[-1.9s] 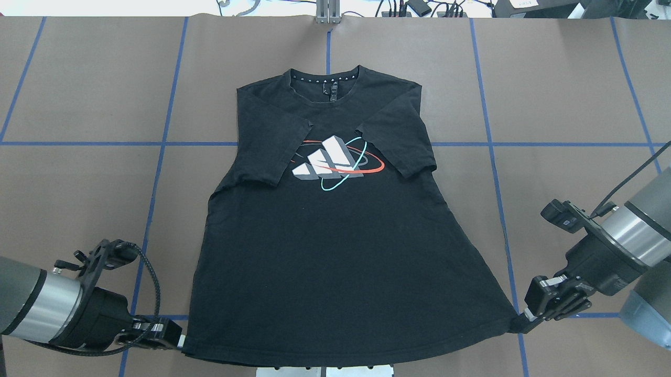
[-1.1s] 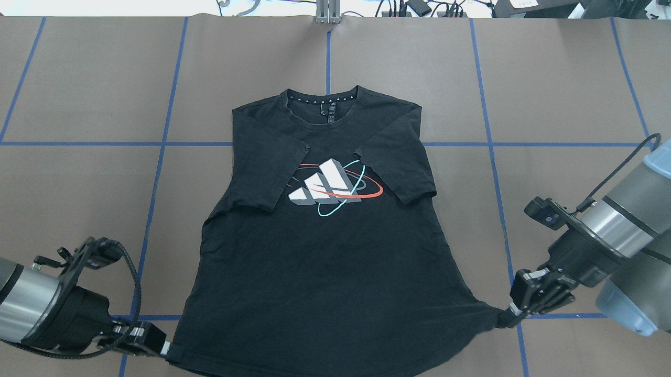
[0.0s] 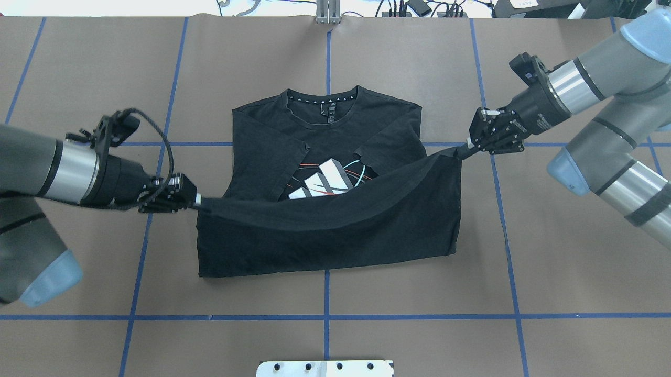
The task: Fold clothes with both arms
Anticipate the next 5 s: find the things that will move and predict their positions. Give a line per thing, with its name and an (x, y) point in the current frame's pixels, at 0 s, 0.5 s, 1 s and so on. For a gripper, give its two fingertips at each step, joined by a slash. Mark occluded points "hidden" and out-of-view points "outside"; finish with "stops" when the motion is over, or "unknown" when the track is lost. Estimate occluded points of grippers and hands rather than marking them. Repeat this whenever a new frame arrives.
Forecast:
black printed T-shirt: (329, 186) (328, 177) (327, 173) (326, 168) (325, 163) (324, 158) stops
robot's left gripper: (211, 209)/(212, 208) (212, 149)/(212, 148) (206, 135)/(206, 134) (203, 126)/(204, 125) (204, 112)/(205, 112) (203, 102)/(203, 101) (209, 96)/(210, 96) (205, 99)/(205, 98) (207, 97)/(208, 97) (214, 93)/(215, 93) (209, 90)/(217, 84)
robot's right gripper: (458, 158)/(458, 158) (456, 128)/(457, 128) (454, 115)/(454, 115) (455, 108)/(455, 108) (447, 96)/(447, 96) (442, 82)/(442, 83) (449, 75)/(449, 76) (452, 80)/(452, 80) (452, 82)/(452, 82) (444, 81)/(444, 81) (435, 76)/(448, 86)

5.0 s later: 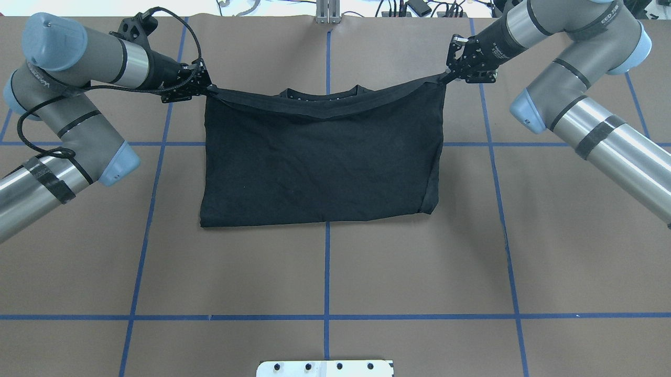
black printed T-shirt: (323, 155) (323, 155) (323, 155) (323, 155) (323, 155) (323, 155) (327, 162) (332, 186) (332, 226) (332, 249) (332, 249)
robot's left gripper: (209, 90)/(217, 85) (189, 86)/(216, 66) (186, 76)/(213, 55) (189, 72)/(218, 48) (190, 72)/(219, 48) (187, 74)/(217, 50) (185, 76)/(215, 53) (184, 77)/(213, 54) (183, 78)/(212, 55) (177, 85)/(206, 62) (186, 97)/(216, 76)
robot's right gripper: (436, 76)/(448, 86) (426, 75)/(454, 98) (419, 131)/(448, 154) (418, 179)/(447, 200) (419, 193)/(448, 212) (426, 202)/(435, 208) (435, 215)/(436, 215) (426, 279)/(426, 279) outside (338, 368)/(351, 373) (356, 281)/(398, 304)

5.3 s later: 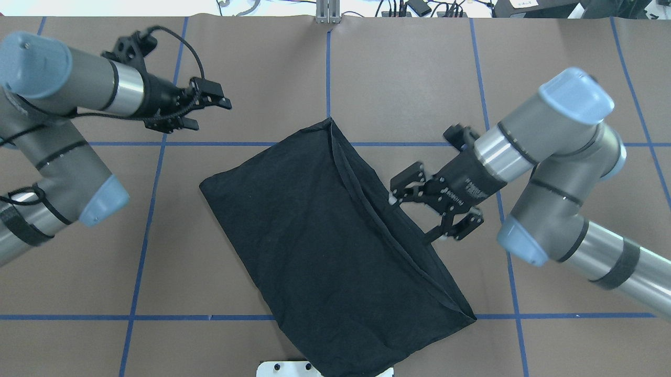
black printed T-shirt: (332, 249) (332, 249) (332, 249) (333, 249) (334, 249) (336, 249) (338, 230) (339, 204) (335, 191) (330, 182) (326, 176)
robot's left gripper: (200, 127)/(230, 109) (201, 170)/(232, 156) (192, 183)/(223, 169) (199, 191)/(226, 180) (218, 187)/(221, 186) (236, 181)/(236, 181) (260, 130)/(260, 130) (280, 85)/(280, 84) (278, 61)/(279, 61) (270, 54)/(277, 50) (259, 59)/(287, 43)
robot's right gripper: (384, 215)/(421, 242) (417, 156)/(449, 182) (421, 149)/(452, 174) (422, 146)/(454, 171) (425, 145)/(456, 170) (427, 143)/(458, 168) (432, 137)/(462, 163) (434, 135)/(465, 161) (436, 135)/(466, 161) (436, 132)/(466, 158) (428, 129)/(458, 155)

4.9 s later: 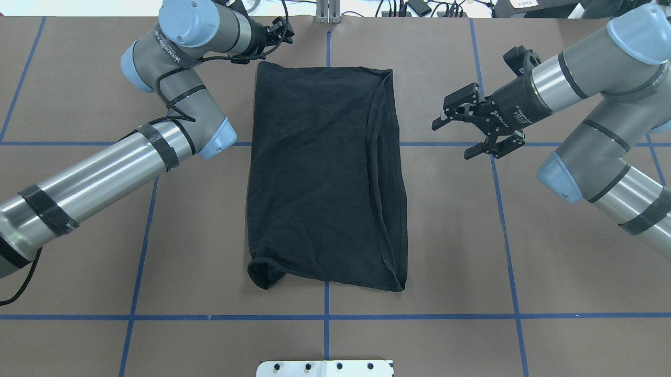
robot's left gripper: (265, 55)/(288, 42) (233, 78)/(263, 61) (203, 94)/(233, 78) (196, 95)/(226, 79) (198, 94)/(228, 77) stops
robot's right gripper: (432, 129)/(462, 155) (416, 128)/(447, 153) (404, 121)/(441, 135) (375, 109)/(413, 116) (373, 98)/(410, 101) (369, 93)/(405, 92) (370, 95)/(405, 93) (363, 98)/(397, 96) (375, 97)/(399, 94) (380, 99)/(400, 97) (378, 103)/(400, 100)

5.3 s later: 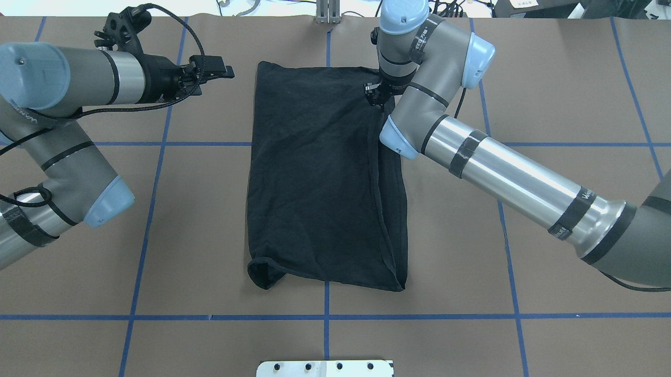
robot's right gripper: (383, 110)/(404, 107) (384, 109)/(406, 106) (376, 109)/(398, 106) (373, 112)/(394, 108) (375, 113)/(397, 109) (373, 107)/(400, 102) (373, 106)/(403, 100) (376, 106)/(406, 101) (380, 109)/(410, 103) (388, 116)/(418, 110) (398, 119)/(428, 111)

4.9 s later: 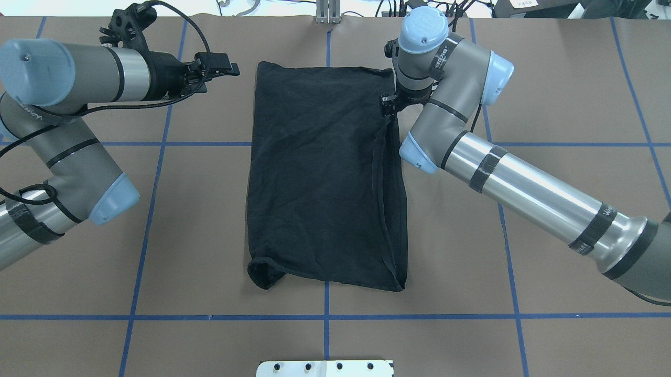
robot's right gripper: (394, 118)/(424, 111) (407, 117)/(437, 109) (395, 112)/(430, 104) (376, 114)/(411, 107) (377, 123)/(410, 115) (377, 130)/(410, 122) (384, 133)/(418, 124) (403, 136)/(437, 126) (408, 132)/(443, 121) (386, 139)/(420, 129) (378, 146)/(412, 137)

